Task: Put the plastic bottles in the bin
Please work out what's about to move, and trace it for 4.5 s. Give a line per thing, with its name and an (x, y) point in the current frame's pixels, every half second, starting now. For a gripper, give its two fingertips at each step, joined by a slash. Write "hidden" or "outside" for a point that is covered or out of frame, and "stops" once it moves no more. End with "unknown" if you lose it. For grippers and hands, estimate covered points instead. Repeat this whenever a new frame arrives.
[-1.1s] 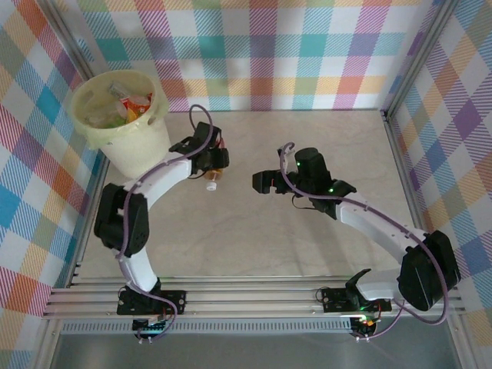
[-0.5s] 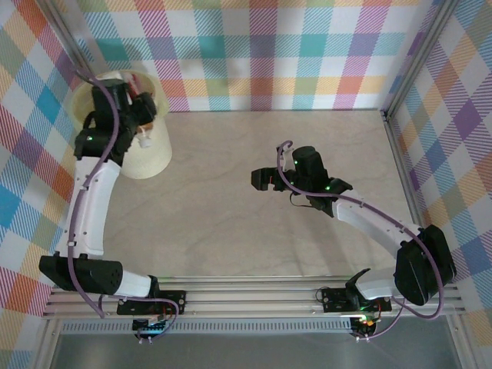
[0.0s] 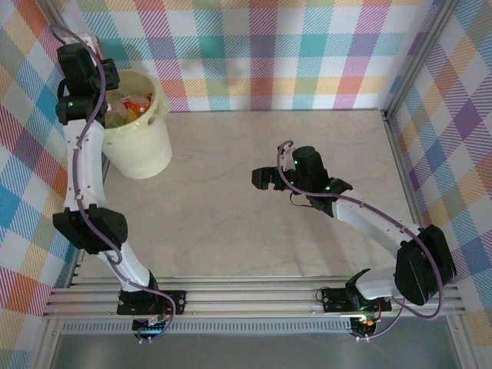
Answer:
orange drink bottle with red label: (97, 74) (98, 74) (101, 89) (103, 101) (105, 96) stops
robot's left gripper: (82, 69)/(104, 65) (83, 54)/(105, 59) (81, 69)/(101, 74) (76, 73)/(108, 76) (70, 88)/(102, 79) (86, 135)/(116, 117) (112, 187)/(138, 170) (136, 198)/(161, 187) (150, 186)/(176, 181) (150, 186)/(176, 181)
robot's right gripper: (253, 174)/(276, 172) (251, 175)/(274, 173) (250, 173)/(273, 171) (250, 172)/(273, 171) (263, 170)/(287, 171) (304, 163)/(331, 167) (335, 180)/(361, 186) (327, 183)/(352, 185) (326, 178)/(351, 179) (326, 178)/(351, 179)

